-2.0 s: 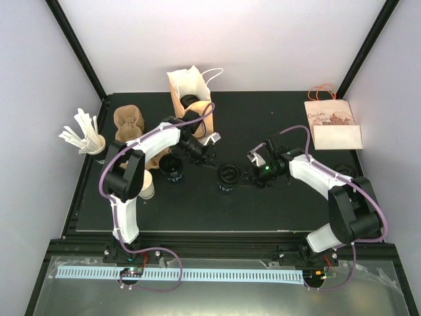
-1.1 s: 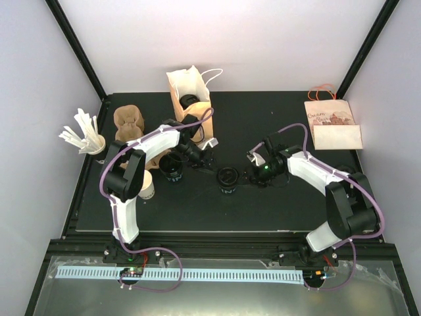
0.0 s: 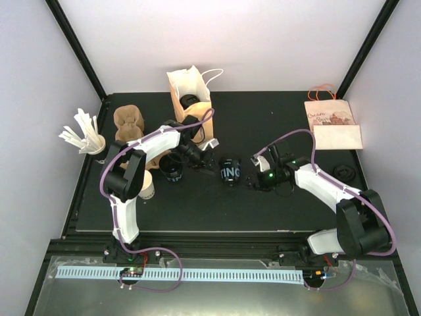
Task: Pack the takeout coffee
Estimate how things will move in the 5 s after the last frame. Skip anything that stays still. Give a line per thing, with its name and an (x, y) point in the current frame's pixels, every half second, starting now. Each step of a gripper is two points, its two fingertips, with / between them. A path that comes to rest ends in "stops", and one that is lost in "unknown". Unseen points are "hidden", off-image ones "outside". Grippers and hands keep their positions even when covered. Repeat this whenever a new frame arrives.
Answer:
black lidded coffee cup: (230, 171) (230, 167) (230, 167) (230, 167) (231, 167) (230, 169) (230, 171) (228, 171) (226, 170) (220, 167) (212, 162)
left gripper: (214, 174)/(219, 169) (213, 173)/(220, 165) (219, 179)/(220, 175) (221, 194)/(222, 190) (229, 188)/(231, 178) (228, 188)/(231, 178) (228, 189)/(231, 178) (227, 188)/(230, 177) (225, 187)/(227, 177) (220, 186)/(222, 176) (215, 185)/(217, 178)
right gripper: (245, 186)/(245, 178) (240, 161)/(239, 154) (231, 137)/(231, 132) (227, 136)/(227, 132) (229, 149)/(226, 144) (231, 155)/(228, 150) (230, 164)/(227, 156) (227, 172)/(222, 163) (224, 177)/(217, 168) (219, 176)/(212, 167) (213, 171)/(207, 161)

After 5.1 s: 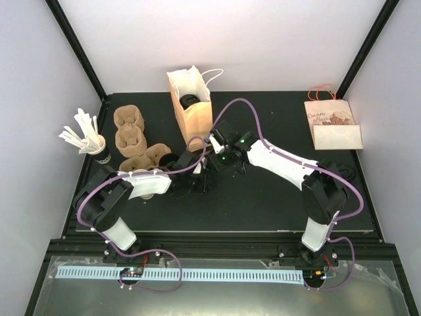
black lidded coffee cup: (212, 161) (212, 156) (211, 154) (211, 154) (211, 155) (210, 156) (212, 157) (237, 163) (255, 171) (250, 174) (246, 177)
left gripper: (214, 185)/(216, 179) (217, 180)/(218, 175) (219, 168)/(220, 162) (215, 161)/(217, 151) (211, 163)/(214, 150) (209, 164)/(213, 151) (209, 166)/(213, 153) (219, 171)/(221, 164) (222, 174)/(223, 172) (216, 173)/(216, 170) (211, 172)/(211, 169)
right gripper: (213, 171)/(207, 161) (228, 162)/(225, 155) (226, 152)/(226, 146) (218, 154)/(218, 145) (214, 160)/(212, 148) (211, 161)/(209, 149) (213, 163)/(210, 152) (234, 173)/(230, 162) (249, 184)/(242, 172) (243, 189)/(234, 177) (237, 193)/(226, 181)

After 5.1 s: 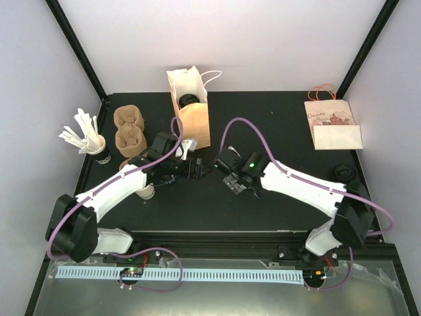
black lidded coffee cup: (245, 177) (251, 176) stops
left gripper: (210, 172)/(210, 169) (233, 171)/(235, 167) (249, 171)/(252, 166) (254, 172)/(257, 168) (253, 173)/(258, 168) (253, 175)/(259, 170) (255, 178)/(260, 172) (257, 178)/(262, 172) (253, 178)/(259, 172) (249, 179)/(256, 174) (247, 180)/(255, 175)
right gripper: (236, 194)/(225, 182) (255, 183)/(252, 174) (266, 179)/(267, 173) (265, 177)/(266, 171) (264, 178)/(266, 172) (266, 180)/(267, 174) (265, 180)/(267, 175) (266, 175)/(268, 169) (266, 177)/(268, 172) (266, 180)/(268, 175) (266, 183)/(268, 178)

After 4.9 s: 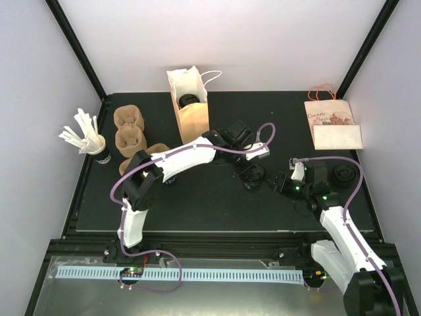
right gripper: (266, 182)/(268, 177) (265, 184)/(267, 178) (265, 183)/(267, 178) (264, 182)/(266, 177) (265, 180)/(267, 174) (270, 174)/(272, 169) (270, 174)/(272, 169) (269, 174)/(271, 169) (268, 175)/(270, 169) (269, 175)/(271, 169) (271, 171)/(273, 165)

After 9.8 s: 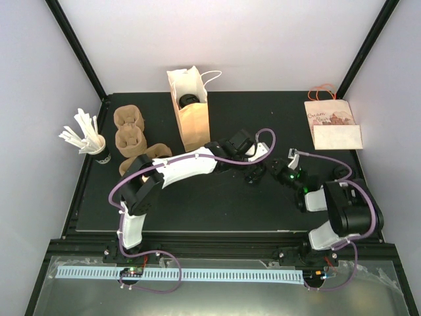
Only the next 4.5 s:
black lidded coffee cup: (255, 171) (255, 171) (254, 172) (254, 176) (247, 178) (242, 180) stops
left gripper: (251, 182)/(262, 174) (254, 181)/(264, 172) (255, 183)/(264, 172) (255, 186)/(265, 176) (250, 190)/(262, 180) (246, 193)/(260, 184) (244, 194)/(257, 185) (238, 187)/(247, 180) (232, 180)/(236, 175) (227, 175)/(228, 172)
right gripper: (266, 167)/(270, 161) (268, 170)/(271, 163) (268, 173)/(270, 167) (266, 175)/(269, 169) (264, 178)/(266, 173) (262, 182)/(264, 176) (259, 182)/(261, 176) (252, 183)/(251, 175) (245, 184)/(241, 174) (239, 184)/(233, 174)

